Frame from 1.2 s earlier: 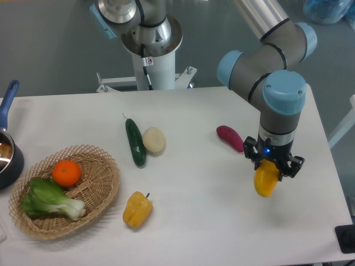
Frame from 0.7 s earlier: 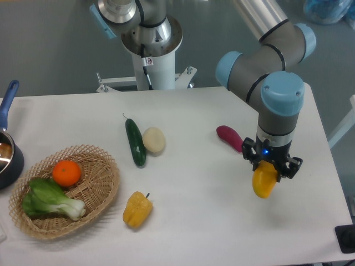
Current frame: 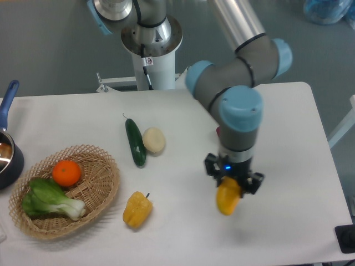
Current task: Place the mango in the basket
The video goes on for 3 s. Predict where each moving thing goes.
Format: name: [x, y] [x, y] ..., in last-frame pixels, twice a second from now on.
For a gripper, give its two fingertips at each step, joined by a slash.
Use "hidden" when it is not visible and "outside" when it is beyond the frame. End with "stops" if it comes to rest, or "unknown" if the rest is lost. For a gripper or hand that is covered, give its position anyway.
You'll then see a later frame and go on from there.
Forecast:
yellow mango: [229, 195] [159, 196] [115, 180] [87, 175] [87, 179] [91, 180] [92, 180]
gripper: [244, 193]/[234, 190] [169, 203]/[161, 197] [125, 183]/[118, 177] [95, 176]/[87, 168] [92, 193]/[71, 173] [113, 193]/[88, 175] [192, 184]/[160, 173]

